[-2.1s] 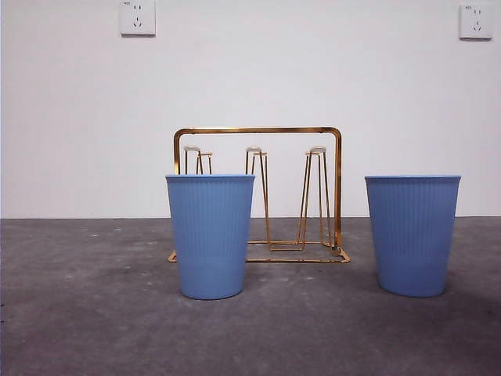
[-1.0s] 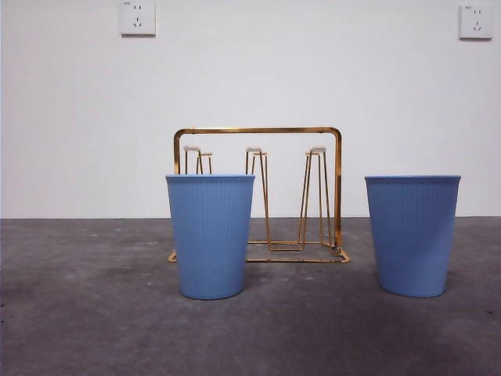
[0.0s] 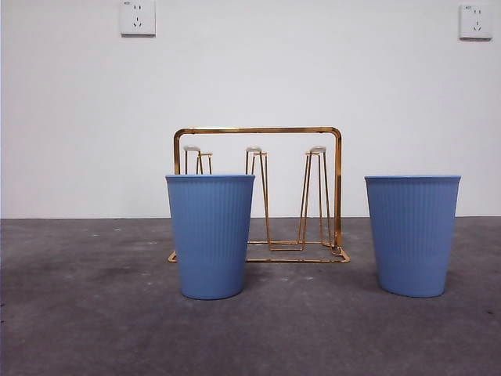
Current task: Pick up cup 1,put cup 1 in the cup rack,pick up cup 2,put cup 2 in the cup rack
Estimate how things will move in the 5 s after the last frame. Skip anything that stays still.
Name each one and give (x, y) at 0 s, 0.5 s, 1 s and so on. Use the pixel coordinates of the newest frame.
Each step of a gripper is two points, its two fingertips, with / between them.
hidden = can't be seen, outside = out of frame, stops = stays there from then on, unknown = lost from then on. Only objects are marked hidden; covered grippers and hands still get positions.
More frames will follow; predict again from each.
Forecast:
blue ribbed cup: (413, 233) (413, 233) (413, 233) (413, 233) (412, 232) (406, 209) (383, 121) hidden hidden hidden hidden
right gripper: outside outside (447, 14)/(499, 31) (405, 140)/(477, 157) (411, 193)/(458, 208) (433, 174)/(446, 183) (416, 96)/(427, 105) outside outside outside outside

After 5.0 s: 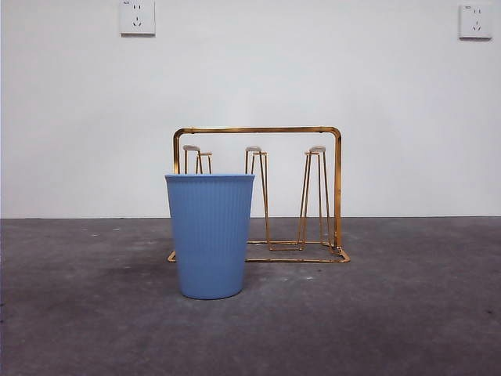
blue ribbed cup: hidden hidden hidden hidden hidden hidden (324, 32) (321, 65) (316, 91) (318, 115) (316, 151)
left gripper: outside outside outside outside outside outside (293, 26)/(349, 13) (294, 62)/(349, 51) (289, 88)/(343, 82) (292, 111)/(345, 108) (291, 145)/(344, 146)

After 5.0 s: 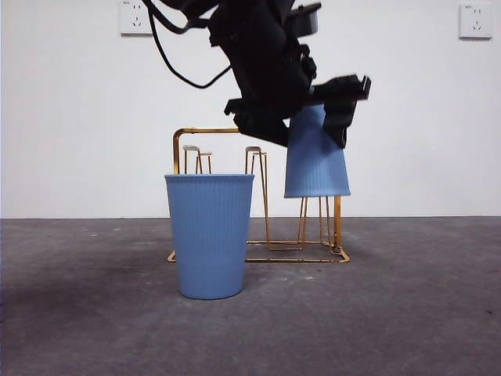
blue ribbed cup: (316, 153) (316, 180) (318, 189) (324, 191) (322, 190) (317, 190) stops
blue ribbed cup: (210, 233) (210, 233) (210, 233) (210, 233) (210, 233) (210, 233) (210, 233) (210, 233) (210, 233) (208, 224) (200, 77)
left gripper: (291, 146)/(344, 148) (291, 172)/(344, 175) (291, 182)/(345, 184) (292, 192)/(351, 191) (292, 185)/(355, 174) (289, 167)/(358, 146) outside outside outside outside outside
right gripper: outside outside outside outside outside outside outside (261, 60)/(309, 89) (207, 168)/(269, 186) (236, 195)/(248, 205) (233, 67)/(243, 76)

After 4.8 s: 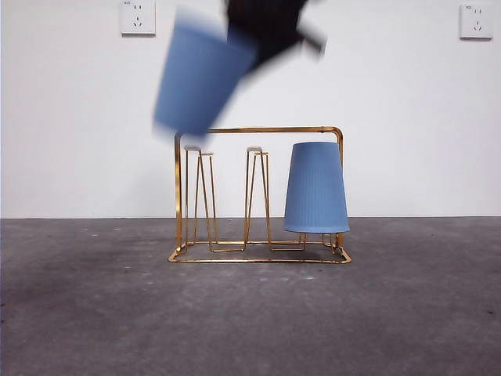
blue ribbed cup: (200, 77) hidden hidden hidden hidden hidden hidden (146, 0) (165, 33) (180, 74) (185, 112)
left gripper: outside outside outside outside outside outside outside outside (144, 38)/(200, 26) (153, 64)/(206, 56) (160, 102)/(212, 99)

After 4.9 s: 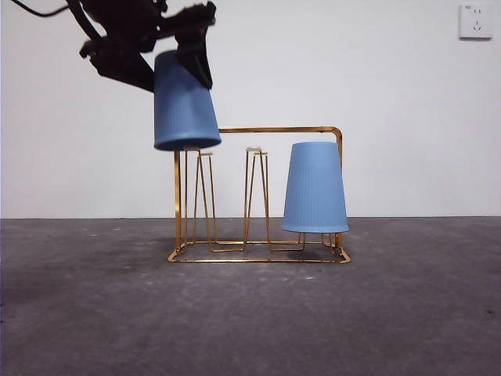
blue ribbed cup: (185, 103) (187, 147) (185, 170) (185, 185) (186, 190) stops
left gripper: (159, 93)/(211, 89) (164, 135)/(215, 136) (162, 157)/(214, 160) (157, 179)/(215, 180) (130, 167)/(194, 163) (83, 55)/(146, 47) outside outside outside outside outside

